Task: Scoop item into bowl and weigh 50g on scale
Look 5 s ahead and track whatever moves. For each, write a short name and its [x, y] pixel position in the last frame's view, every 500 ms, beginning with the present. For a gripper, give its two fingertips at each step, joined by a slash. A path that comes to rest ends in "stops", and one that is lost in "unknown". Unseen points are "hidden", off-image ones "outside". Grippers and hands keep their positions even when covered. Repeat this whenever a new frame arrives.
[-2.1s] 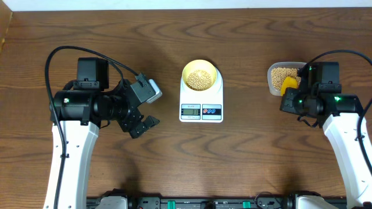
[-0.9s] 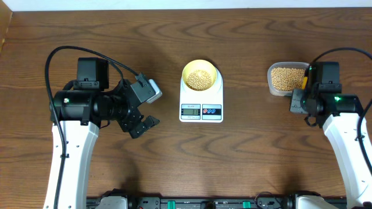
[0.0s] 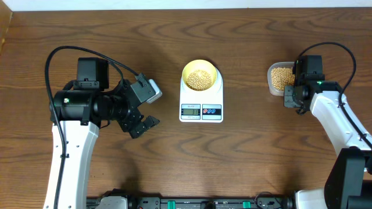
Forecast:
yellow measuring scoop: [299, 81] [292, 81] [291, 83] [294, 84] [296, 81] [296, 78] [287, 75] [271, 74] [251, 73] [231, 76] [215, 70]
robot's right gripper: [298, 97]/[298, 97] [286, 98]/[286, 98] [284, 96]/[284, 96] [288, 97]/[288, 97] [293, 93]/[293, 93] [292, 89]/[292, 89] [287, 87]/[287, 87] [272, 87]/[272, 87] [252, 87]/[252, 87] [233, 92]/[233, 92] [217, 86]/[217, 86]

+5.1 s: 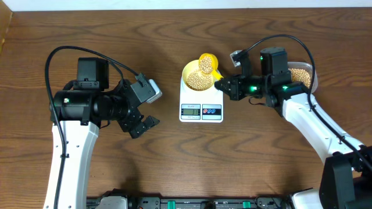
yellow measuring scoop: [212, 69] [211, 70] [210, 70] [210, 71] [210, 71] [209, 71] [207, 72] stops

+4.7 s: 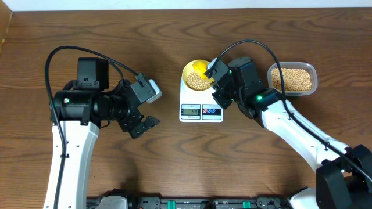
yellow measuring scoop: [205, 73] [205, 73] [206, 66] [257, 63] [293, 66] [297, 75] [287, 78] [282, 80] [286, 78] [285, 75] [248, 72]
robot's right gripper: [213, 85]/[213, 85] [213, 85]/[213, 85] [215, 76]/[215, 76] [240, 62]/[240, 62] [306, 81]/[306, 81] [293, 85]/[293, 85] [290, 89]/[290, 89] [280, 91]/[280, 91] [285, 88]/[285, 88] [286, 84]/[286, 84] [246, 75]/[246, 75]

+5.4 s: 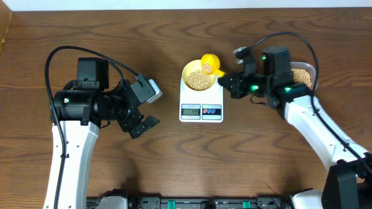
yellow measuring scoop: [214, 69] [212, 66] [210, 63] [209, 65] [209, 66] [209, 66] [208, 66] [215, 63] [247, 63] [287, 68] [301, 76]
robot's right gripper: [219, 80]/[219, 80] [214, 77]/[214, 77] [215, 76]/[215, 76] [214, 77]/[214, 77] [213, 77]/[213, 77] [213, 77]/[213, 77] [213, 77]/[213, 77] [217, 75]/[217, 75] [247, 74]/[247, 74] [294, 81]/[294, 81] [305, 84]/[305, 84]

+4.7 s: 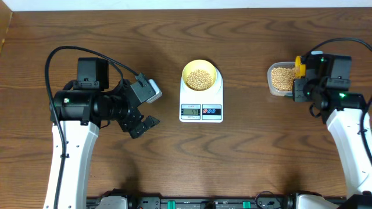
yellow measuring scoop: [301, 71] [301, 79] [274, 100] [264, 116] [268, 127] [269, 129] [270, 130] stops
robot's right gripper: [302, 82]/[302, 82] [306, 86]/[306, 86] [272, 113]/[272, 113] [260, 128]/[260, 128] [251, 140]/[259, 147] [245, 137]/[263, 153] [248, 137]/[266, 153] [253, 133]/[275, 143] [259, 128]/[284, 132] [264, 133]/[290, 134] [275, 137]/[304, 139]

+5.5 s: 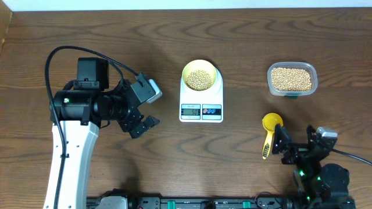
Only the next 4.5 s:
robot's right gripper: [277, 125]/[306, 126] [275, 117]/[303, 117] [275, 116]/[304, 117] stops

